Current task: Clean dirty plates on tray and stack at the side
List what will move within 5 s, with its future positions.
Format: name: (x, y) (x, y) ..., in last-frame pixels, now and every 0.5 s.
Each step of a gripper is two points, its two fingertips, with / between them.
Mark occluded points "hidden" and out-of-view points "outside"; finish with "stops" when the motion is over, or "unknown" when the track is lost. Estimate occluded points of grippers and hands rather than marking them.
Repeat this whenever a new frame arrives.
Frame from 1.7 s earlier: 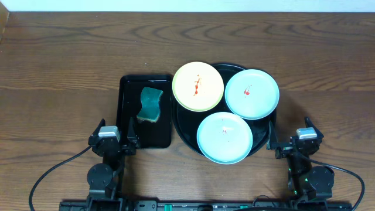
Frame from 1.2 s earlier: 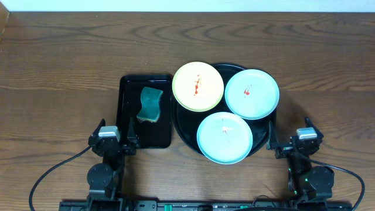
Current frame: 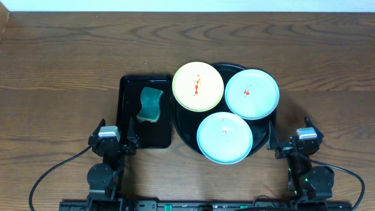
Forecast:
robot's left gripper: (113, 118)/(139, 121) (113, 118)/(139, 121) (113, 118)/(139, 121) (115, 119)/(140, 121) (118, 112)/(143, 115) (123, 113)/(147, 116) (121, 87)/(150, 90) (130, 89)/(156, 89) (146, 102)/(164, 103) (152, 105)/(159, 105) (154, 106)/(155, 106)
robot's right gripper: (271, 122)/(303, 118) (271, 122)/(304, 118) (271, 122)/(303, 118) (271, 117)/(304, 113) (270, 114)/(301, 110) (258, 107)/(287, 99) (254, 108)/(282, 101) (253, 109)/(279, 102) stops

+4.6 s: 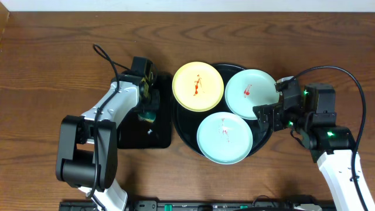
green and yellow sponge: (149, 105) (149, 106) (148, 106) (148, 106) (148, 106) (148, 106) (148, 106) (149, 106) (149, 105) (148, 101) (149, 91)
robot's left gripper: (154, 106)/(156, 106) (153, 104)/(155, 104) (147, 102)/(159, 102) (147, 101)/(160, 101) (153, 106)/(154, 106) (147, 105)/(160, 105) (148, 105)/(160, 105) (154, 106)/(156, 106) (153, 106)/(155, 106) (154, 95)/(155, 95) (156, 88)/(157, 87)
robot's right gripper: (254, 109)/(279, 102) (254, 109)/(278, 103) (254, 110)/(278, 104) (254, 110)/(278, 104) (254, 110)/(278, 104) (254, 110)/(278, 104) (254, 110)/(278, 104) (254, 110)/(278, 104) (254, 111)/(278, 105) (251, 117)/(270, 113) (243, 127)/(260, 125)

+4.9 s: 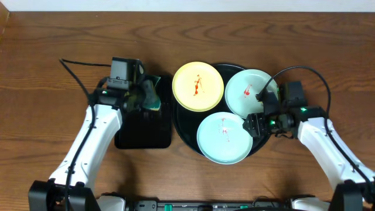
green and yellow sponge: (151, 93) (144, 83) (145, 83) (145, 85) (145, 85) (145, 85) (145, 86) (145, 89) (145, 91) (175, 81) (208, 104)
robot's left gripper: (156, 91)/(157, 91) (148, 83)/(149, 82) (148, 82)/(150, 82) (149, 84)/(150, 83) (149, 84)/(150, 84) (149, 84)/(150, 84) (149, 84)/(150, 84) (146, 89)/(147, 88) (146, 87)/(147, 86) (181, 83)/(183, 83) (213, 108)/(214, 109)
robot's right gripper: (244, 126)/(260, 124) (242, 128)/(258, 126) (243, 127)/(257, 126) (240, 133)/(247, 132) (244, 133)/(244, 133) stops

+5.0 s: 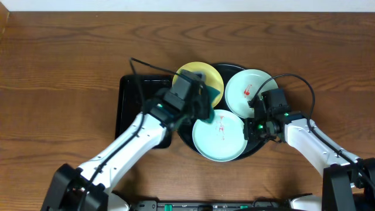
green and yellow sponge: (208, 104) (226, 128) (215, 126) (218, 130) (223, 136) (201, 122) (177, 115) (152, 108) stops
light blue plate: (220, 135) (220, 135) (217, 135) (219, 135) (219, 135) (217, 131) (215, 130) (212, 130) (216, 121) (228, 109) (227, 102)
robot's left gripper: (213, 108)/(214, 109) (231, 133)/(232, 133) (216, 131)/(218, 131) (224, 137)/(226, 136) (228, 143)/(229, 143) (210, 124)/(212, 124) (180, 102)/(182, 102) (156, 107)/(158, 107) stops
robot's right gripper: (244, 131)/(244, 131) (244, 131)/(244, 131) (243, 132)/(243, 132) (244, 132)/(244, 132) (244, 132)/(244, 132) (244, 132)/(244, 132) (241, 134)/(247, 134) (236, 130)/(236, 130) (242, 116)/(242, 116) (252, 100)/(252, 100) (240, 87)/(240, 87)

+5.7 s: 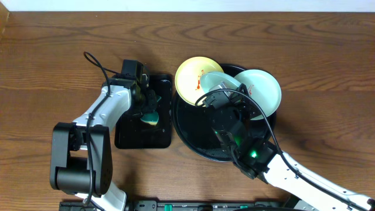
green and yellow sponge: (150, 110) (150, 110) (150, 110) (150, 110) (150, 110) (150, 110) (150, 110) (150, 110) (148, 106) (141, 96) (133, 86)
light blue plate: (225, 94) (252, 88) (309, 86) (318, 102) (312, 96) stops
light blue plate: (254, 94) (254, 94) (254, 94) (254, 94) (254, 94) (254, 94) (253, 97) (244, 109) (229, 122) (227, 124) (224, 126)
robot's left gripper: (156, 108)/(157, 108) (156, 108)/(157, 108) (156, 108)/(157, 108) (156, 108)/(157, 108) (156, 108)/(157, 108) (156, 108)/(157, 108) (156, 108)/(157, 108) (156, 108)/(157, 108) (155, 100)/(156, 100) (152, 91)/(154, 91) (139, 82)/(140, 81)
robot's right gripper: (242, 86)/(242, 86) (274, 87)/(274, 87) (331, 109)/(331, 109) (333, 122)/(333, 122) (306, 96)/(314, 104) (274, 104)/(283, 108) (275, 104)/(275, 104) (270, 110)/(270, 110) (250, 122)/(250, 122) (248, 125)/(248, 125) (248, 125)/(248, 125)

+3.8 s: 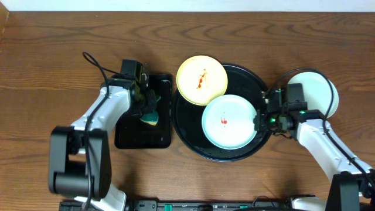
green and yellow sponge: (150, 110) (143, 99) (136, 89) (130, 81) (130, 80) (141, 91) (152, 106) (184, 103) (220, 116) (212, 126) (216, 113)
light blue plate: (230, 122) (227, 124) (225, 125) stops
robot's left gripper: (155, 107)/(157, 107) (153, 92)/(154, 92) (145, 86)/(147, 85) (132, 79)/(133, 79) (132, 79)/(133, 79) (145, 87)/(147, 87) (154, 106)/(155, 106) (191, 101)/(193, 102) (229, 121)/(230, 122) (215, 130)/(217, 130) (224, 110)/(225, 110)
robot's right gripper: (254, 121)/(254, 121) (248, 125)/(248, 125) stops

